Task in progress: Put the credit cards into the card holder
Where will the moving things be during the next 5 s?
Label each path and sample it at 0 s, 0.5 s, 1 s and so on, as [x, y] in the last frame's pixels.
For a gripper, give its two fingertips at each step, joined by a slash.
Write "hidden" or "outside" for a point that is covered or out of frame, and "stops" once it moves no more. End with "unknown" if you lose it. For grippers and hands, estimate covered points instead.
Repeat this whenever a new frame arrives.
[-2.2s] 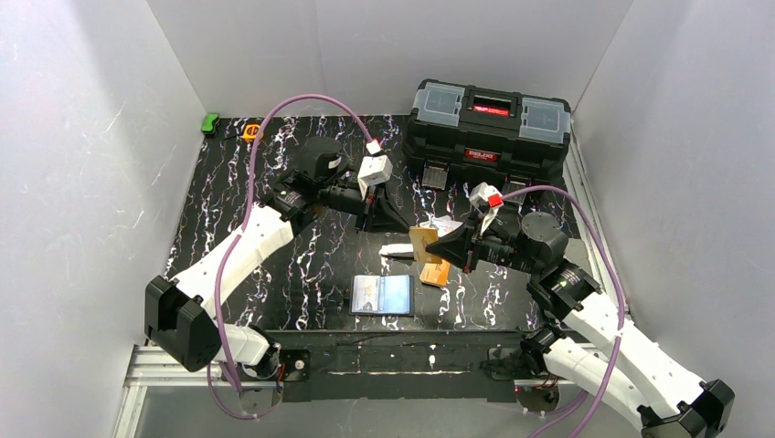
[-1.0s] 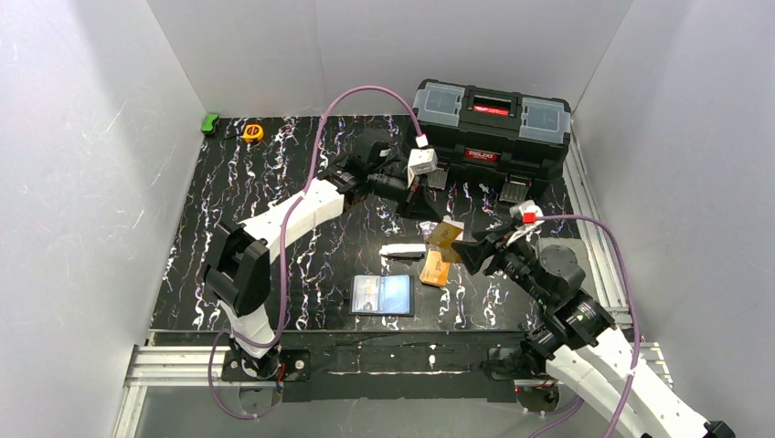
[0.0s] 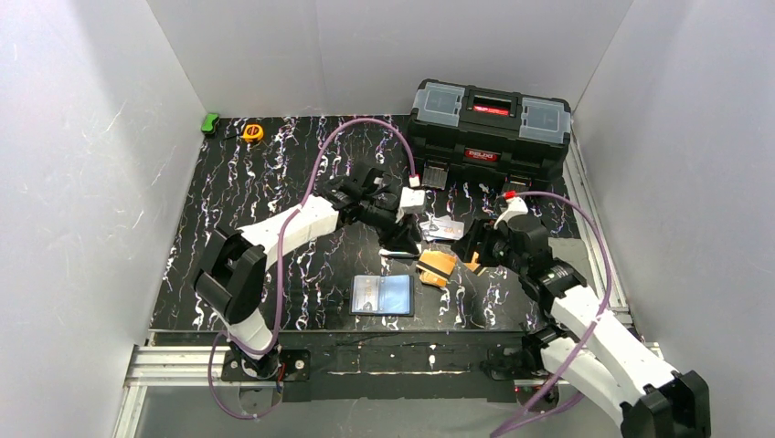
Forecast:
gold card with black stripe: [436, 265] [434, 265] [432, 265] [432, 265] [432, 265] [432, 265] [431, 264] [431, 263] [430, 263] [426, 255] [415, 246]
left gripper: [420, 252]/[413, 255] [420, 252]/[411, 256] [419, 252]/[409, 258] [418, 253]/[409, 259] [418, 253]/[409, 259] [418, 254]/[409, 260] [418, 255]/[409, 261] [418, 256]/[409, 262] [416, 255]/[402, 261] [419, 236]/[401, 251] [421, 216]/[410, 240]
right gripper: [452, 246]/[463, 261] [448, 252]/[460, 269] [444, 258]/[457, 278] [444, 263]/[458, 284] [444, 259]/[457, 274] [440, 261]/[455, 279] [439, 260]/[452, 276] [437, 259]/[447, 270] [436, 258]/[440, 263] [432, 250]/[434, 254] [423, 239]/[425, 243]

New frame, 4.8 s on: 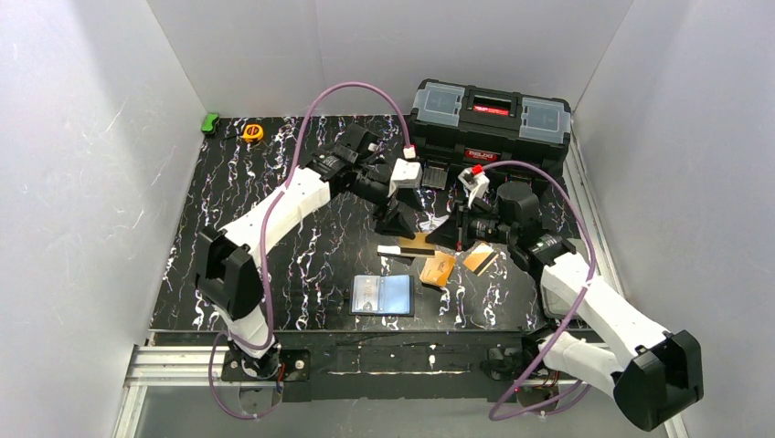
gold card with black stripe: [418, 244] [410, 249] [402, 253] [395, 254] [393, 223] [385, 200] [385, 202] [383, 206] [384, 204] [398, 232] [420, 278]
left gripper: [425, 211]/[413, 237] [413, 226]/[404, 245] [402, 241]/[396, 252] [391, 253]/[387, 257] [387, 224]/[384, 228] [379, 201]/[378, 205] [380, 204]/[379, 208] [376, 209]/[375, 213] [376, 210]/[374, 214] [366, 236]/[358, 241] [350, 275]/[333, 283]
right gripper: [426, 238]/[429, 242] [416, 241]/[419, 245] [406, 244]/[409, 249] [401, 243]/[401, 250] [432, 199]/[413, 229] [410, 207]/[395, 231] [403, 200]/[393, 221] [400, 196]/[386, 212] [388, 205]/[385, 212] [397, 235]/[398, 239] [418, 278]/[420, 282]

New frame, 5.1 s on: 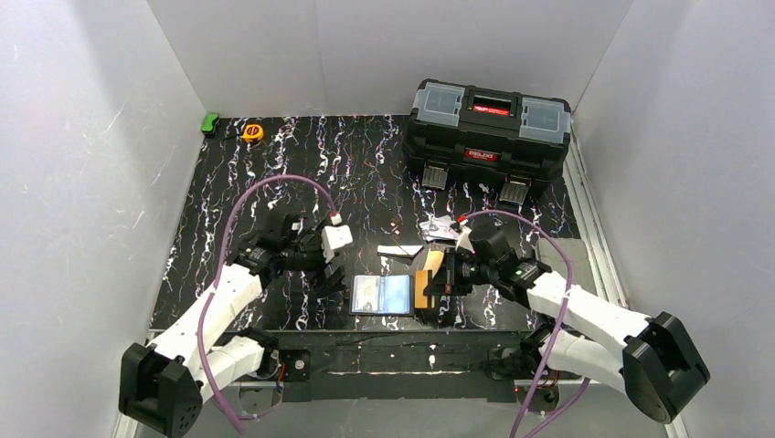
left gripper: [346, 286]/[327, 294] [348, 282]/[334, 291] [349, 281]/[338, 291] [351, 284]/[342, 293] [354, 286]/[348, 294] stops

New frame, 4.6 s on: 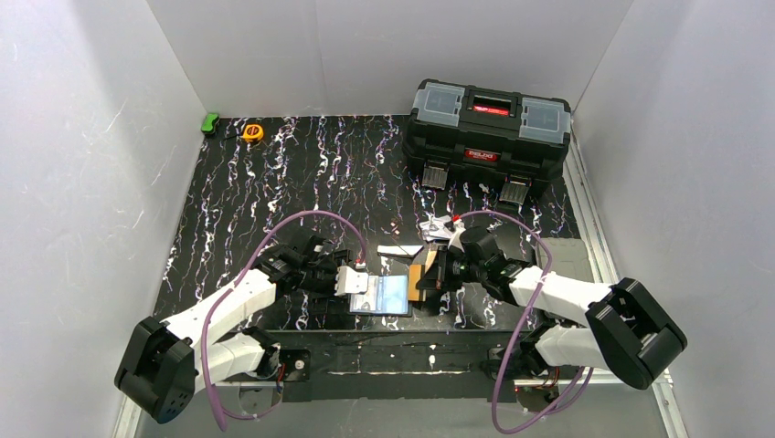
gold card with black stripe: [418, 283] [415, 281] [416, 280] [418, 282] [418, 284] [416, 285] [414, 285] [410, 285] [393, 283] [384, 285] [379, 288]
right gripper: [415, 284]/[417, 288] [413, 282]/[414, 286] [414, 281]/[415, 285] [415, 284]/[417, 287] [415, 285]/[417, 289] [413, 286]/[414, 289] [411, 286]/[412, 289] [408, 285]/[409, 289] [391, 283]/[392, 287] [381, 284]/[383, 288] [382, 284]/[384, 288]

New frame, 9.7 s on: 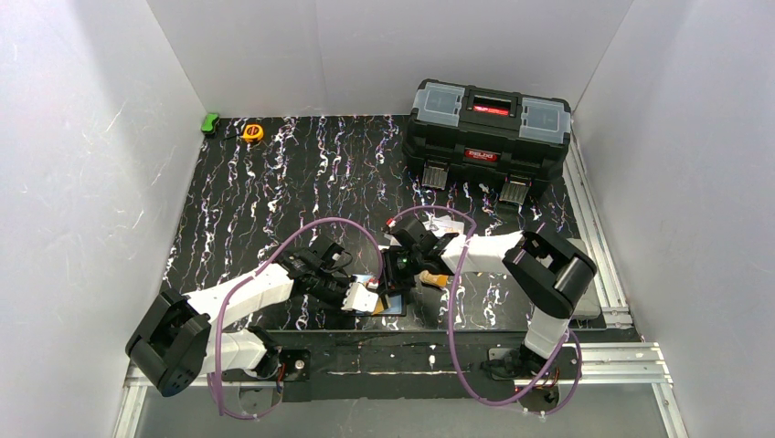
gold card with black stripe: [374, 298] [384, 296] [394, 295] [404, 293] stops
open card holder with blue sleeves: [374, 295] [384, 294] [393, 292] [402, 291] stops
left gripper: [358, 300]/[351, 306] [358, 300]/[351, 306] [358, 300]/[351, 306] [359, 297]/[351, 303] [360, 290]/[351, 297] [371, 270]/[357, 278] [381, 257]/[363, 265] [385, 257]/[369, 265] stops
right gripper: [379, 290]/[387, 295] [382, 292]/[395, 294] [385, 294]/[402, 292] [389, 293]/[412, 291] [404, 286]/[424, 286] [414, 282]/[424, 301] [411, 285]/[416, 314] [409, 287]/[413, 315] stops

